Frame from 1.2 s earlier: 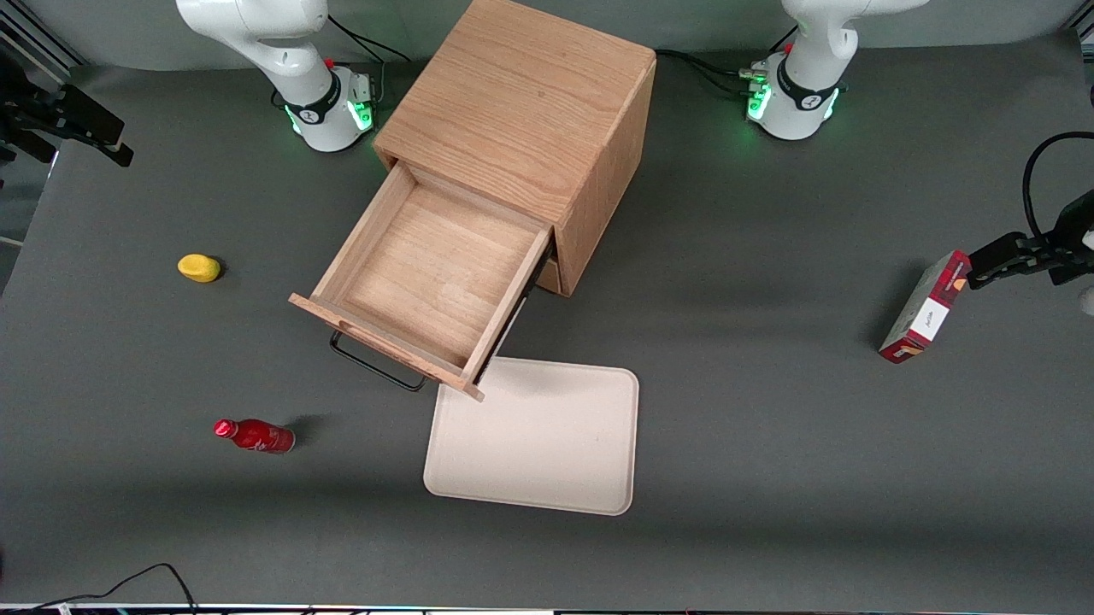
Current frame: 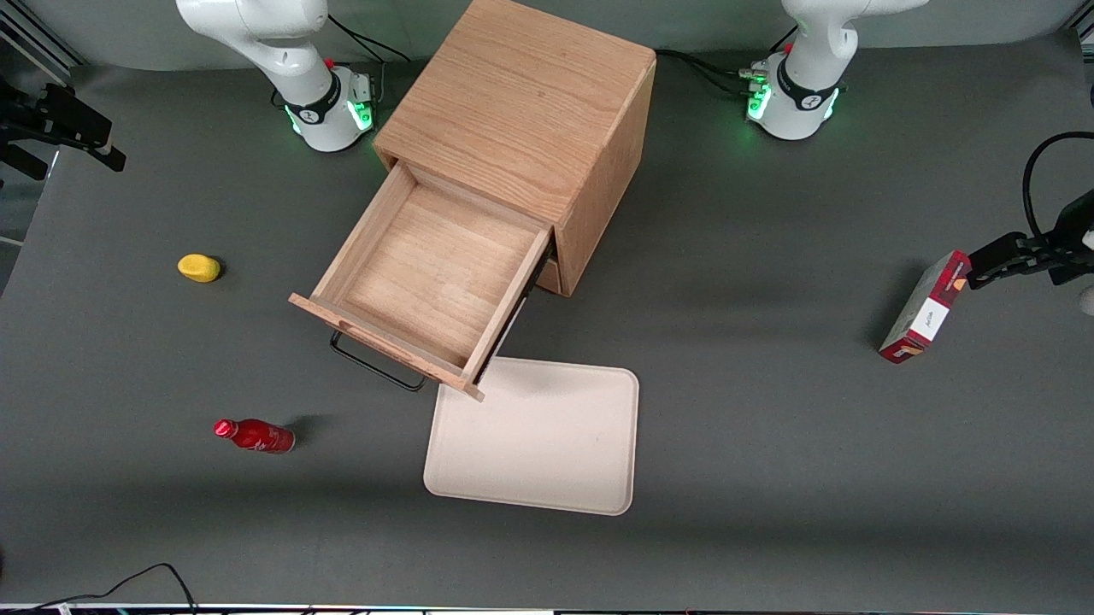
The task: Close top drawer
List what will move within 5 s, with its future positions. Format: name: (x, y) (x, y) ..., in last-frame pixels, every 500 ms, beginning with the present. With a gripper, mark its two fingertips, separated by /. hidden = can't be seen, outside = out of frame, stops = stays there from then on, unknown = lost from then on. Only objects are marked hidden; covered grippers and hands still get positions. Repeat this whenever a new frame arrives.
wooden top drawer: (432, 278) (432, 278) (432, 278) (432, 278) (432, 278) (432, 278) (432, 278) (432, 278) (434, 276) (438, 270) (449, 255)
gripper: (51, 175)/(123, 167) (110, 249)/(183, 225) (195, 317)/(253, 265) (275, 356)/(310, 297) (311, 390)/(340, 339) (320, 395)/(348, 346) (325, 401)/(354, 354) (336, 403)/(366, 359) (343, 398)/(373, 356) (351, 396)/(382, 356) (373, 379)/(405, 341)

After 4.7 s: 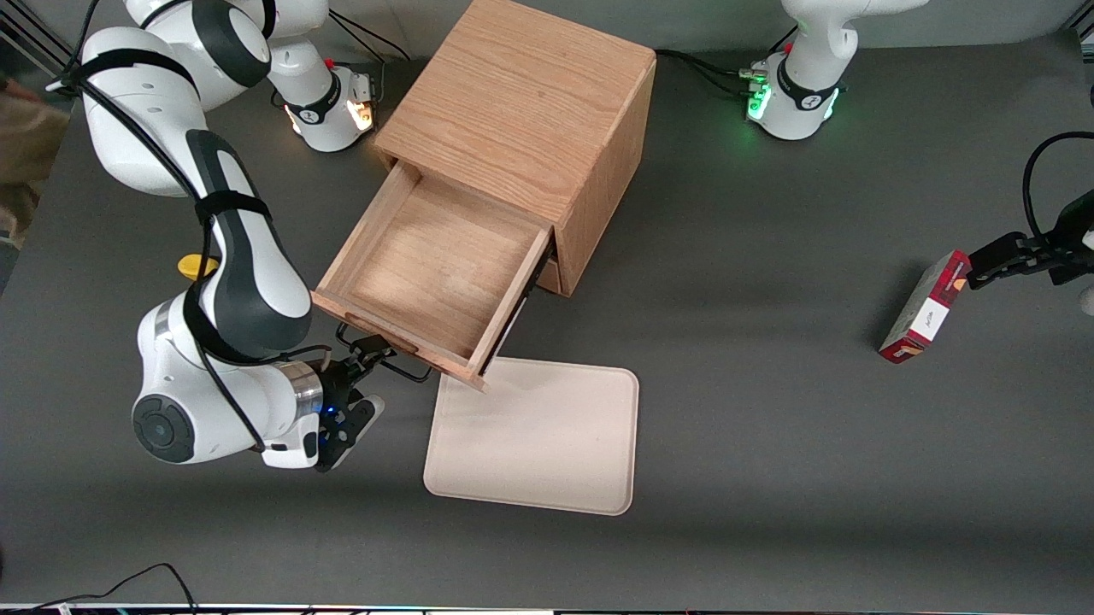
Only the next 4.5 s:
wooden top drawer: (439, 268) (456, 244) (472, 219) (487, 193) (503, 167) (510, 155) stops
gripper: (362, 392)/(393, 353) (382, 362)/(414, 324) (387, 326)/(419, 288) (401, 297)/(434, 260) (424, 274)/(458, 239) (435, 248)/(470, 214) (434, 243)/(470, 209) (405, 234)/(446, 190) (245, 128)/(320, 113) (87, 134)/(156, 149)

